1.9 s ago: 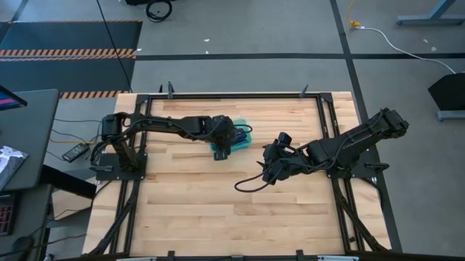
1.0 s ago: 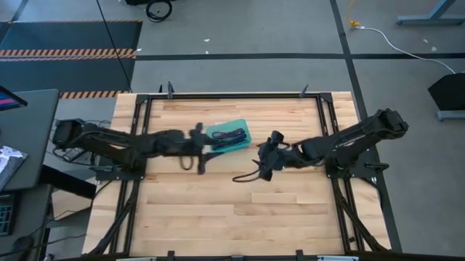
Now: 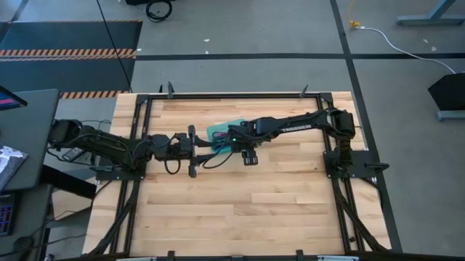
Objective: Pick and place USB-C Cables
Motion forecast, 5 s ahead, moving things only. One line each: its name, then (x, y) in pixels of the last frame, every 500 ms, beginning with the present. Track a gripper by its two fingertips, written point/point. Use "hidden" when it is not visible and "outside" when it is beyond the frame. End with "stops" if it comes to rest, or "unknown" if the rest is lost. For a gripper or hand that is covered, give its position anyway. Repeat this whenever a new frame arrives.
teal tray holding coiled cables: (229, 136) (232, 140) (234, 143) (237, 146) (237, 152) (237, 155) stops
robot's right gripper: (243, 153)/(242, 142) (248, 156)/(248, 145) (249, 170)/(248, 159) (250, 165)/(250, 163) (252, 170)/(252, 169) (255, 172)/(254, 172) (255, 172)/(255, 172) (256, 173)/(256, 173) (256, 173)/(256, 173) (257, 174)/(256, 171) (251, 171)/(250, 167)

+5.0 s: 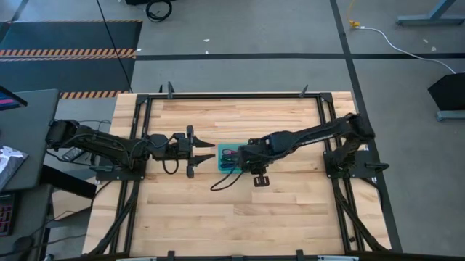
robot's left gripper: (215, 146)/(215, 155) (212, 146)/(212, 155) (202, 152)/(202, 152) (192, 153)/(192, 153) (186, 151)/(186, 151) (184, 151)/(184, 151) (180, 150)/(180, 150) (179, 149)/(179, 149) (180, 149)/(180, 149) (180, 151)/(180, 151) (181, 153)/(181, 153)
robot's right gripper: (251, 171)/(250, 167) (251, 156)/(251, 154) (263, 155)/(263, 155) (275, 154)/(275, 154) (280, 155)/(280, 155) (284, 153)/(284, 153) (288, 152)/(288, 152) (292, 146)/(292, 146) (290, 151)/(290, 151) stops

